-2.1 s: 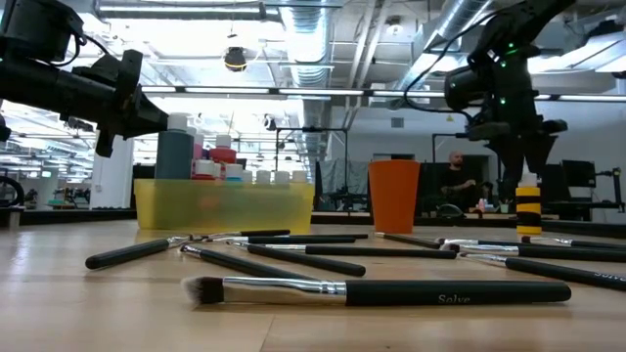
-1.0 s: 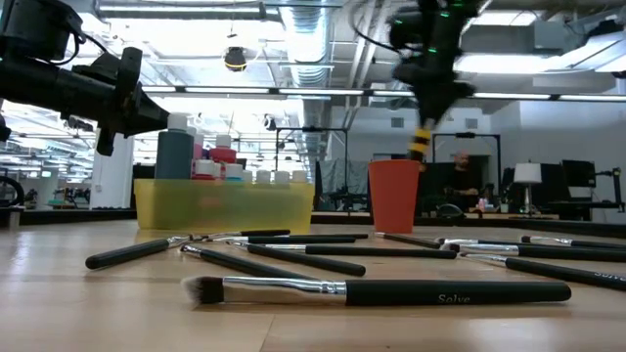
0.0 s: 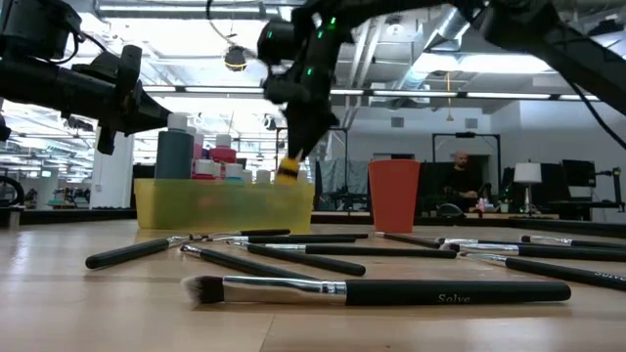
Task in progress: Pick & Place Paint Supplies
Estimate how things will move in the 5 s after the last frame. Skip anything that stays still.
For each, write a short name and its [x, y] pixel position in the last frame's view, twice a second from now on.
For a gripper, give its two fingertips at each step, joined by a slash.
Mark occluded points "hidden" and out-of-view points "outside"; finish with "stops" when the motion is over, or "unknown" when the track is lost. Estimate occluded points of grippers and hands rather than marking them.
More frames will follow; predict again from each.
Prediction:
yellow paint bottle with black stripes: [288, 175] [297, 191] stops
thin black brush with dark bristles: [582, 243] [582, 243] [582, 243] [582, 243] [582, 243] [582, 243] [582, 243] [581, 243] [574, 231] [521, 163] [400, 101]
robot's right gripper: [293, 159]/[299, 161] [299, 179]/[305, 180] [305, 180]/[311, 180] [305, 158]/[318, 161] [391, 110]/[403, 115] [505, 182]/[523, 183] [508, 221]/[528, 222] [520, 256]/[537, 253] [524, 250]/[525, 250] [467, 146]/[468, 146] [379, 68]/[379, 68]

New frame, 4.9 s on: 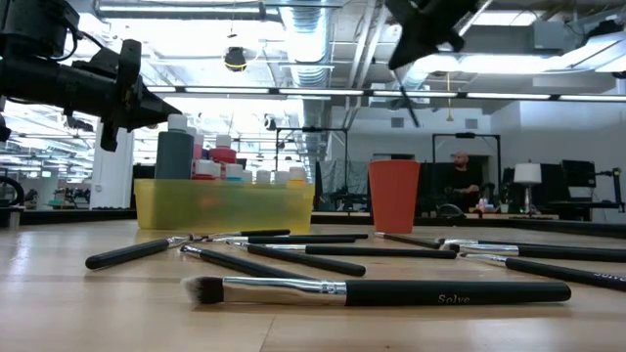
thin black brush with dark bristles: [404, 96] [384, 124] [378, 146] [381, 164] [384, 183] [399, 188] [393, 190] stops
robot's right gripper: [389, 67]/[389, 67] [361, 93]/[361, 93] [372, 119]/[372, 119] [377, 127]/[377, 127] [374, 126]/[379, 126] [397, 81]/[405, 86] [437, 145]/[439, 151] [438, 219]/[436, 220] [435, 248]/[432, 245] [436, 247]/[435, 247] [420, 160]/[420, 160]

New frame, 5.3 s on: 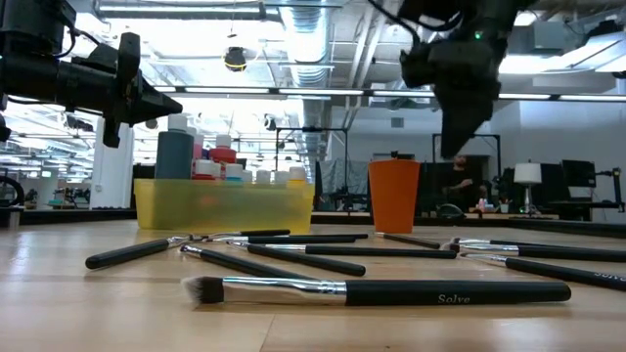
thin black brush with small tip: [515, 243] [517, 244] [520, 245] [520, 245] [519, 245] [519, 245] [488, 188] [437, 94] [420, 115] [403, 137] [394, 151]
robot's right gripper: [444, 160]/[445, 161] [469, 239]/[473, 237] [474, 239]/[476, 238] [476, 209]/[469, 214] [462, 244]/[454, 243] [458, 263]/[454, 260] [442, 218]/[442, 218] [388, 64]/[388, 64] [368, 39]/[368, 39] [375, 98]/[375, 98] [383, 117]/[383, 117]

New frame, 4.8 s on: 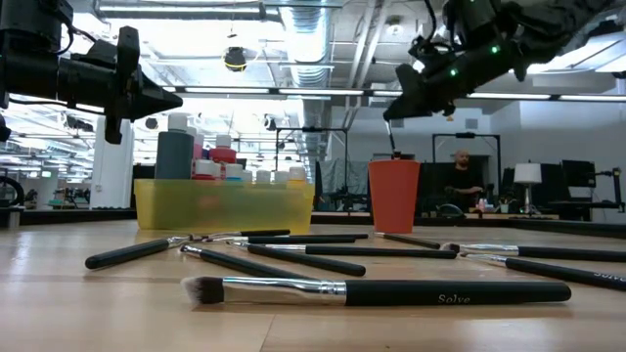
thin black brush with small tip: [393, 150] [389, 166] [382, 188] stops
thick black brush with silver ferrule: [550, 252] [550, 252] [550, 252] [550, 252] [549, 252] [546, 252] [556, 253] [580, 254] stops
thin black brush with pale tip: [407, 240] [407, 240] [407, 240] [407, 240] [406, 240] [404, 240] [408, 241] [424, 246] [448, 250] [446, 250] [437, 248]
black-handled brush: [297, 258] [297, 258] [297, 258] [297, 258] [297, 258] [297, 258] [297, 258] [291, 259] [272, 260] [264, 260] [264, 260]
slim black brush: [305, 237] [305, 237] [305, 237] [305, 237] [305, 237] [305, 237] [302, 236] [294, 235] [288, 235] stops
robot's right gripper: [382, 115]/[382, 115] [381, 116]/[387, 118] [397, 87]/[402, 98] [464, 193]/[443, 198] [448, 243]/[425, 238] [442, 248]/[421, 242] [446, 266]/[442, 264] [464, 206]/[460, 206] [505, 233]/[483, 233] [499, 238]/[480, 238] [491, 271]/[475, 267]

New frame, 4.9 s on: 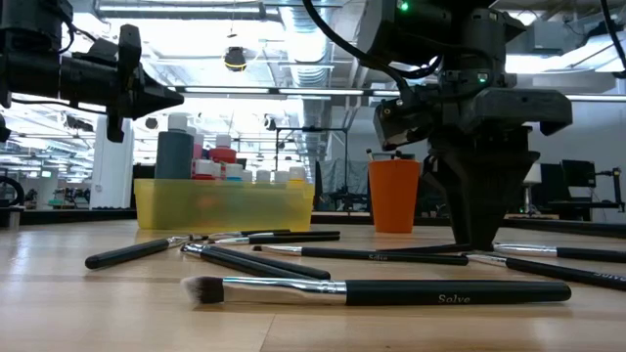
thick black brush with silver ferrule: [583, 254] [581, 253] [624, 256] [624, 256] [624, 256] [624, 256] [622, 255] [603, 235] [464, 139] [390, 94] [388, 123]
thin black brush with pale tip: [440, 249] [426, 244] [421, 240] [383, 235] [360, 232] stops
robot's right gripper: [485, 267]/[470, 263] [479, 267]/[478, 266] [456, 193]/[456, 193] [504, 214]/[497, 215] [540, 233]/[521, 238] [541, 250]/[526, 251] [561, 285]/[545, 279] [524, 253]/[524, 253] [411, 115]/[411, 115] [371, 48]/[371, 48] [381, 98]/[381, 98]

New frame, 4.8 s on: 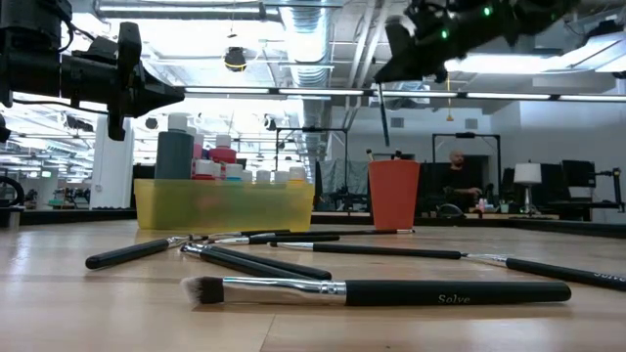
thin black brush with dark bristles: [395, 190] [395, 190] [397, 190] [398, 190] [398, 190] [398, 190] [398, 190] [400, 190] [415, 211] [431, 229] [444, 232]
thin black brush with small tip: [382, 188] [382, 188] [382, 188] [382, 188] [382, 188] [382, 188] [382, 188] [386, 188] [410, 212] [433, 232] [442, 233]
thick black brush with silver ferrule: [383, 111] [395, 141] [392, 168] [386, 189] [386, 189] [386, 189] [386, 189] [389, 189] [406, 210] [423, 229] [438, 232]
thin black brush with pale tip: [360, 232] [360, 232] [360, 232] [360, 232] [360, 232] [360, 232] [360, 232] [360, 232] [387, 233] [412, 235] [423, 237]
orange plastic cup: [394, 196] [394, 196] [394, 196] [394, 196] [394, 196] [394, 196] [394, 196] [397, 196] [430, 202] [460, 207] [482, 208]
robot's right gripper: [375, 79]/[375, 79] [387, 113]/[387, 113] [375, 91]/[383, 95] [331, 130]/[332, 130] [323, 195]/[323, 195] [344, 221]/[344, 221] [336, 200]/[336, 200] [342, 222]/[342, 222] [363, 239]/[363, 239] [388, 167]/[388, 167] [424, 179]/[424, 175]

